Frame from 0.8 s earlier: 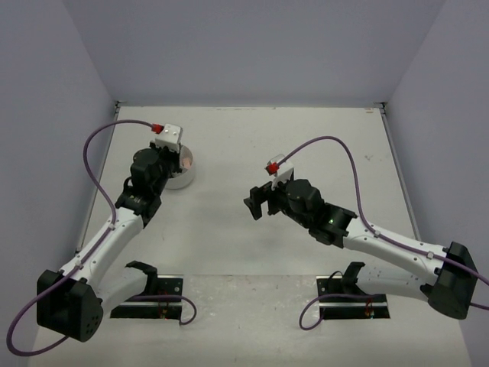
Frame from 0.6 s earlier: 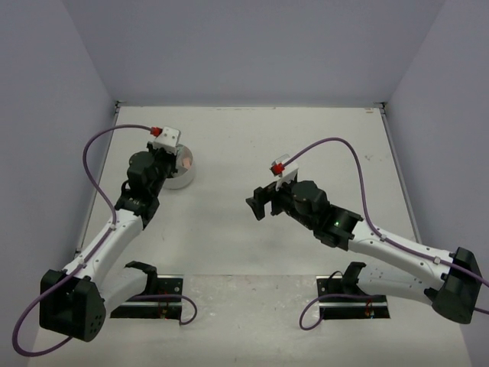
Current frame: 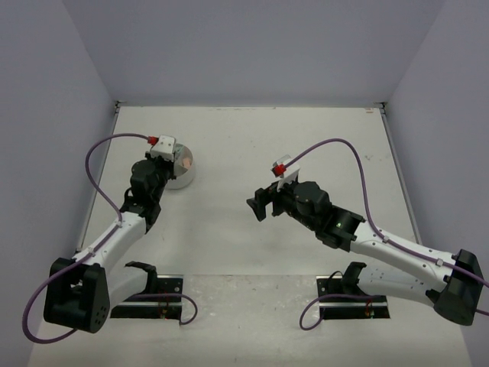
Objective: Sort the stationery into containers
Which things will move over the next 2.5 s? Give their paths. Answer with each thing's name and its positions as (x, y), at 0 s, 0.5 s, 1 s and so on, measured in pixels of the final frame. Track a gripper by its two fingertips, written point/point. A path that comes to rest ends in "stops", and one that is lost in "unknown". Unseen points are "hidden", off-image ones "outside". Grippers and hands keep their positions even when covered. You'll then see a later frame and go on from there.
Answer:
robot's left gripper: (168, 152)/(172, 153) (155, 147)/(180, 150) (124, 169)/(154, 162) (114, 191)/(144, 181) stops
robot's right gripper: (248, 200)/(271, 184) (247, 201)/(270, 185) (288, 182)/(317, 176) (329, 182)/(360, 185) (330, 186)/(361, 191) (332, 186)/(362, 191)

